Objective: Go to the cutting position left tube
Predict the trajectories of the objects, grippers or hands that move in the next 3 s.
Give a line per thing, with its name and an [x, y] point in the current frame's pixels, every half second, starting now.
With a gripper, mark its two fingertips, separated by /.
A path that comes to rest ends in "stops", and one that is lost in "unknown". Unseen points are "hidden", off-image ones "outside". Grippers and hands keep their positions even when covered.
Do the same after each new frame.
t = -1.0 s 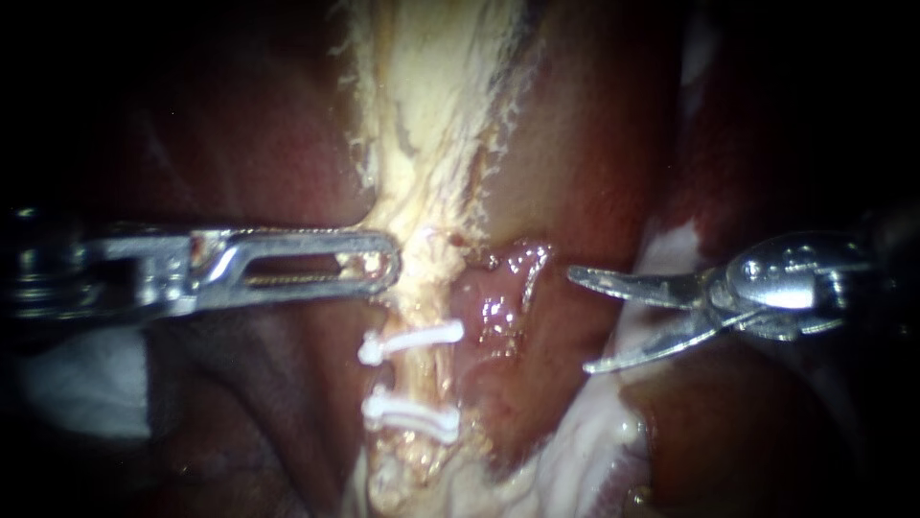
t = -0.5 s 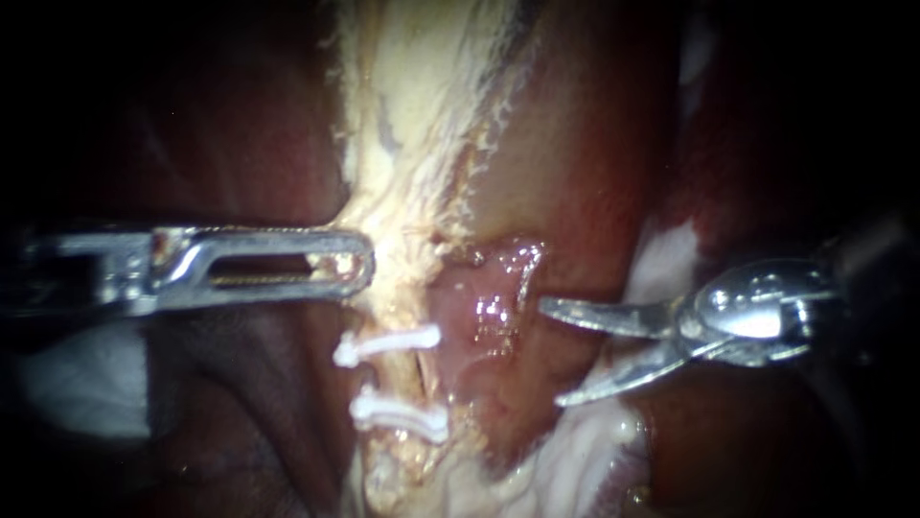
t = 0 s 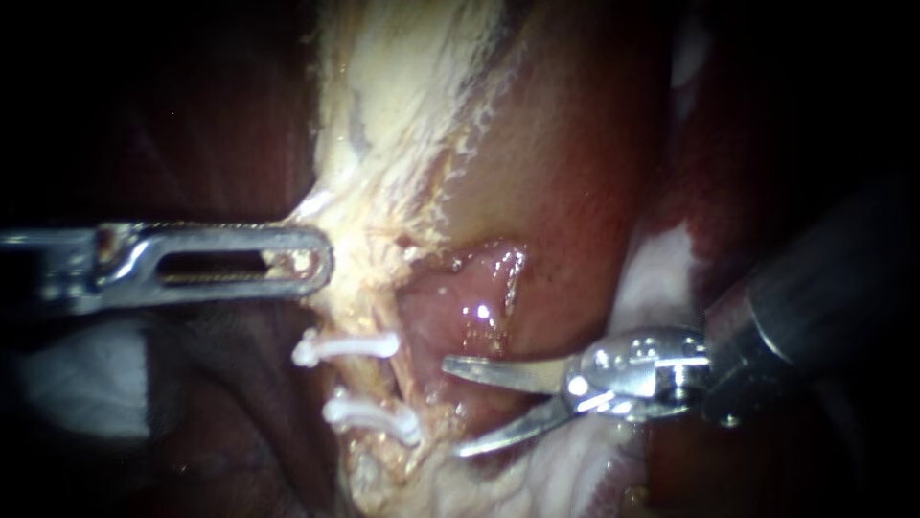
right gripper: [443, 364]/[456, 452] [394, 364]/[405, 445] [369, 369]/[363, 447] [336, 377]/[331, 452] [309, 387]/[317, 465] [287, 389]/[300, 467] [267, 386]/[277, 460]

